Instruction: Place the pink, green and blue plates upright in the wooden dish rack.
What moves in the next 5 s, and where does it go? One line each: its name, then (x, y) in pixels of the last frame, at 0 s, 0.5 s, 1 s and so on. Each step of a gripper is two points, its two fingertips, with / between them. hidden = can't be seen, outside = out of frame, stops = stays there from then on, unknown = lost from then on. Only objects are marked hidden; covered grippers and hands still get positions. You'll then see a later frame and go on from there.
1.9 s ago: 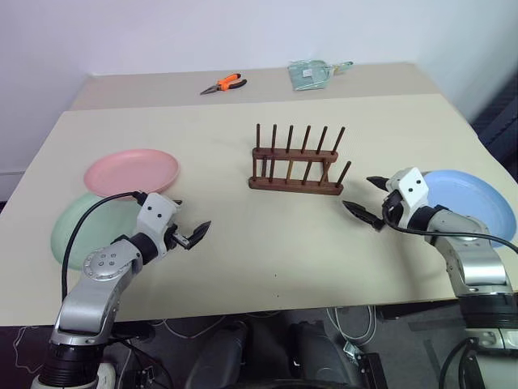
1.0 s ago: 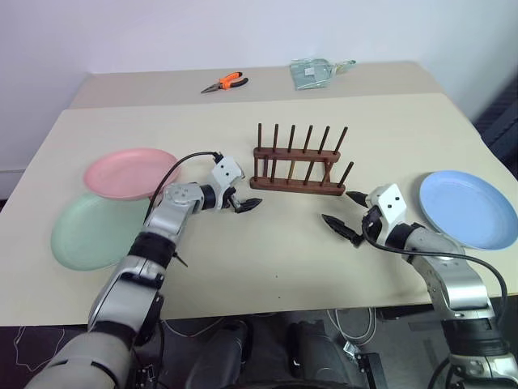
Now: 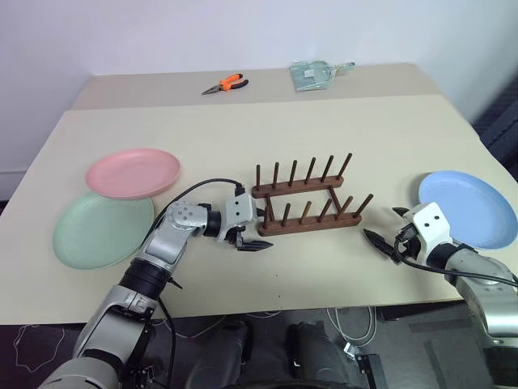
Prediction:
wooden dish rack: (308, 199) (306, 199) (300, 179) (295, 166) stops
pink plate: (132, 173) (132, 173) (132, 173) (132, 173) (132, 173) (133, 172) (187, 116) (226, 106) (257, 110) (281, 105) (288, 106)
left gripper: (274, 245)/(267, 213) (276, 256)/(272, 243) (278, 216)/(274, 211) (260, 203)/(249, 195) (126, 157)/(116, 152) (114, 172)/(107, 169) (152, 125)/(147, 122) (184, 108)/(180, 105) (214, 103)/(211, 101) (235, 93)/(232, 92) (242, 71)/(235, 76)
right gripper: (363, 229)/(392, 208) (359, 232)/(369, 223) (331, 209)/(335, 207) (319, 205)/(330, 194) (299, 215)/(319, 190) (295, 215)/(316, 187) (287, 192)/(308, 153) (288, 176)/(308, 132) (293, 164)/(311, 116) (283, 175)/(292, 134) (290, 164)/(289, 150)

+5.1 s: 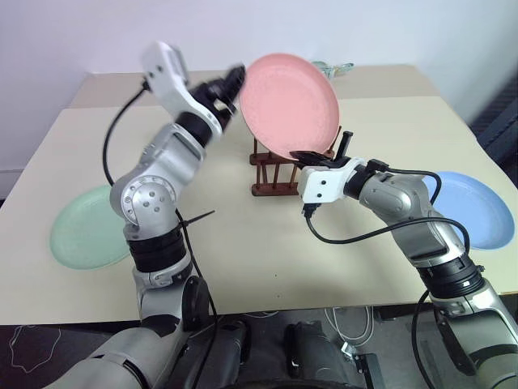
pink plate: (289, 107) (338, 55) (343, 92) (344, 131) (342, 136) (346, 138) stops
green plate: (102, 228) (102, 228) (102, 228) (102, 228) (102, 228) (102, 228) (86, 224) (79, 226) (82, 224) (132, 152) (222, 108)
left gripper: (244, 66)/(236, 73) (232, 144)/(212, 134) (261, 193)/(246, 176) (269, 215)/(254, 195) (221, 182)/(193, 163) (108, 211)/(97, 217) (87, 234)/(80, 239) (43, 206)/(46, 216) (57, 239)/(59, 245) (83, 160)/(80, 164) (174, 98)/(170, 101)
right gripper: (292, 160)/(290, 152) (329, 105)/(340, 99) (337, 120)/(349, 115) (342, 128)/(364, 115) (350, 108)/(389, 73) (280, 175)/(296, 131) (264, 190)/(275, 144) (265, 190)/(277, 144) (265, 190)/(278, 146) (261, 186)/(272, 140) (246, 168)/(246, 143)

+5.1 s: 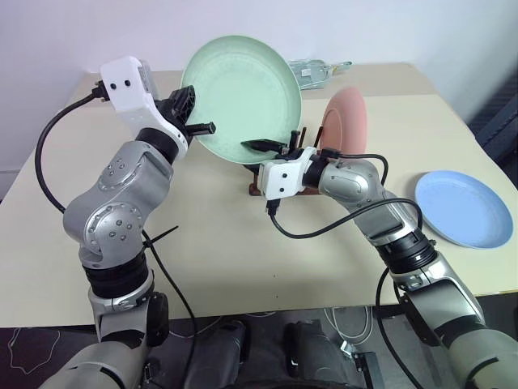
green plate: (240, 100) (245, 96) (299, 92) (303, 132) (305, 138) stops
blue plate: (465, 209) (465, 209) (465, 209) (465, 209) (465, 209) (466, 209) (471, 210) (475, 167) (428, 13) (271, 68) (260, 116)
left gripper: (193, 86)/(188, 88) (114, 13)/(81, 36) (228, 190)/(202, 174) (252, 206)/(227, 187) (256, 207)/(232, 188) (261, 209)/(237, 189) (267, 208)/(245, 187) (261, 205)/(239, 185) (226, 187)/(200, 171) (208, 184)/(180, 171) (220, 195)/(193, 181)
right gripper: (243, 165)/(240, 143) (248, 146)/(246, 138) (287, 108)/(301, 107) (295, 124)/(311, 122) (289, 122)/(322, 105) (327, 116)/(364, 88) (406, 185)/(435, 177) (423, 165)/(433, 161) (399, 7)/(412, 5) (280, 31)/(291, 32) (254, 81)/(266, 84)

